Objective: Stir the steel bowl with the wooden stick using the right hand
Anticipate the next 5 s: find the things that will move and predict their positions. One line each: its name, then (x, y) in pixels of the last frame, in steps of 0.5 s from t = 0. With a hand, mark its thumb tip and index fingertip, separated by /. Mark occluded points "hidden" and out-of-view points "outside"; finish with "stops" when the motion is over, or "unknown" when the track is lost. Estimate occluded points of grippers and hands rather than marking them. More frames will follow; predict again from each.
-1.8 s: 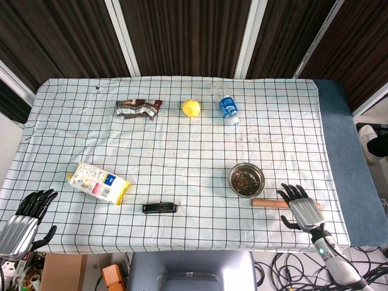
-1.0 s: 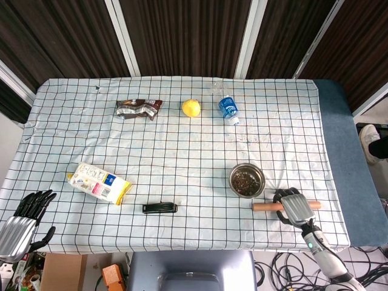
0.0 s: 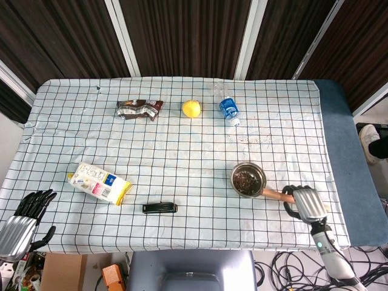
wooden stick: (295, 199) (290, 192) (289, 186) (298, 191) (308, 196) (314, 196) (313, 194) (312, 203) (316, 209) (320, 209) (312, 195)
right robot hand: (285, 203)/(283, 193) (285, 195)/(281, 187) (288, 188)/(283, 182) (297, 192)/(292, 186) (307, 197)/(301, 191) (314, 197)/(307, 191) (317, 191)/(307, 183) (319, 193)/(307, 180) (314, 195)/(310, 206) (313, 193)/(315, 207) (306, 182)/(307, 196)

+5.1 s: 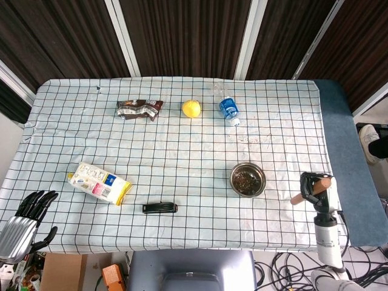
wooden stick: (310, 192) (253, 159) (250, 162) (252, 172) (255, 169) (256, 172) (258, 167) (267, 186) (279, 212) (279, 211) (279, 208)
right robot hand: (304, 180)/(305, 194) (241, 149)/(246, 162) (238, 151)/(241, 162) (243, 159)/(246, 172) (246, 156)/(248, 169) (247, 159)/(249, 172) (249, 155)/(253, 168) (250, 181)/(256, 189) (255, 215)/(261, 219) (257, 222)/(254, 218) (256, 218)/(254, 213)

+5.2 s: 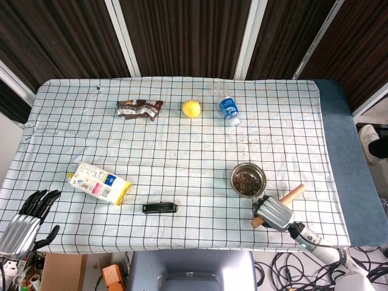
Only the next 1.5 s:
wooden stick: (278, 206) (275, 202) (272, 202) (255, 198)
right robot hand: (256, 217)/(255, 212) (255, 222)/(247, 199) (255, 227)/(247, 193) (257, 231)/(248, 195)

